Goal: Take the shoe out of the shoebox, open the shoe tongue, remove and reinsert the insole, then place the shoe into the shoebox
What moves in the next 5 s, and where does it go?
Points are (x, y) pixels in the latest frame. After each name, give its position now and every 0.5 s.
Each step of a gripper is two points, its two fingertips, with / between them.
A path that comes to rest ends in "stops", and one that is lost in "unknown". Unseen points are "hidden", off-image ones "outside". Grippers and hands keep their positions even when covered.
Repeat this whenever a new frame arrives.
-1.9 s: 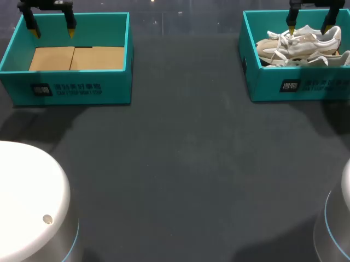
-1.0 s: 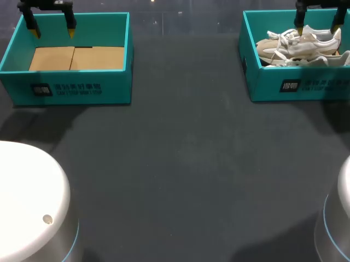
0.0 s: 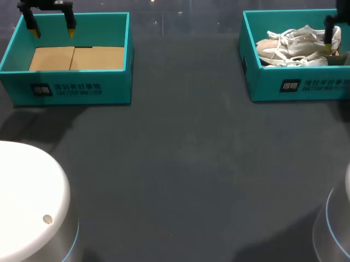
white sneaker: (306, 71) (306, 71) (306, 71) (306, 72) (306, 72) (306, 69) (307, 64) (307, 58) (308, 48) (310, 39) (307, 25)
robot's right gripper: (330, 52)/outside (336, 60)/outside (338, 68)/outside (343, 74)/outside (344, 74)/outside (345, 71)/outside (349, 66)/outside (348, 55)/outside outside outside outside

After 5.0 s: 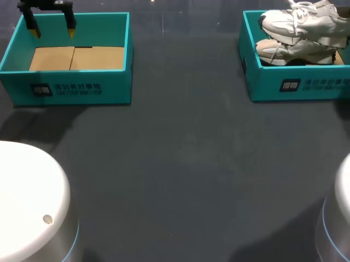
white sneaker: (307, 25) (298, 23) (289, 22) (273, 28) (233, 65) (205, 93) (195, 111) (186, 136) (178, 160) (175, 170) (174, 171)
robot's right gripper: outside outside outside (324, 27)/(329, 27) (285, 65)/(289, 65) (257, 92)/(261, 93) (256, 97)/(260, 97) (237, 130)/(241, 131) (232, 151)/(236, 152) (227, 160)/(231, 160) (227, 160)/(230, 160)

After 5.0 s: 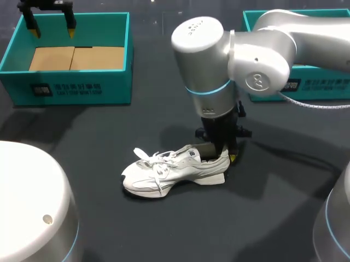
robot's right gripper: (227, 160)/(230, 160) (214, 159)/(230, 160) (209, 139)/(241, 137) (220, 140)/(250, 134) (251, 148)/(272, 134) (273, 153)/(279, 137) (285, 156)/(283, 134) (282, 168)/(280, 144) (280, 167)/(280, 143) (270, 171)/(268, 145) (256, 174)/(253, 148)

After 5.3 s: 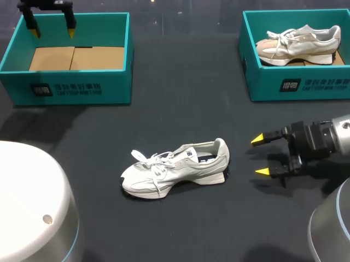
white sneaker: (174, 170) (174, 170) (174, 170) (174, 170) (174, 170) (174, 170) (179, 166) (185, 163) stops
robot's left gripper: (42, 37)/(71, 37) (42, 37)/(71, 37) (42, 37)/(71, 37) (42, 37)/(71, 37) (42, 37)/(71, 37) (42, 37)/(71, 37) (42, 37)/(71, 37) (42, 37)/(71, 37) (42, 37)/(71, 37) (48, 39)/(77, 37) (68, 50)/(98, 50)
robot's right gripper: (256, 174)/(252, 148) (238, 175)/(232, 149) (229, 174)/(222, 151) (221, 177)/(215, 154) (215, 179)/(208, 156) (209, 180)/(203, 157) (212, 176)/(208, 153) (218, 175)/(216, 152) stops

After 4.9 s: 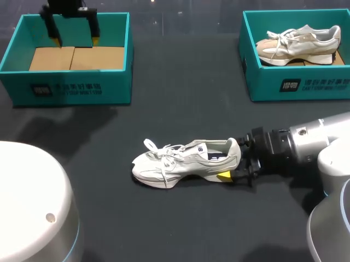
robot's left gripper: (65, 47)/(95, 46) (76, 59)/(107, 58) (81, 71)/(113, 71) (112, 99)/(145, 98) (118, 108)/(152, 107) (150, 121)/(184, 121) (166, 137)/(199, 137) (178, 141)/(210, 141) (183, 146)/(212, 146) (178, 152)/(205, 154) (183, 152)/(197, 154)

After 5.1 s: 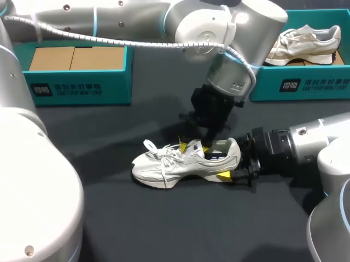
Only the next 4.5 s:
robot's left gripper: (183, 151)/(196, 154) (187, 148)/(188, 148) (169, 143)/(171, 143) (150, 150)/(151, 150) (139, 160)/(149, 160) (134, 154)/(156, 156) (145, 127)/(171, 132) (167, 124)/(171, 127) (183, 128)/(183, 128) (190, 141)/(190, 141)

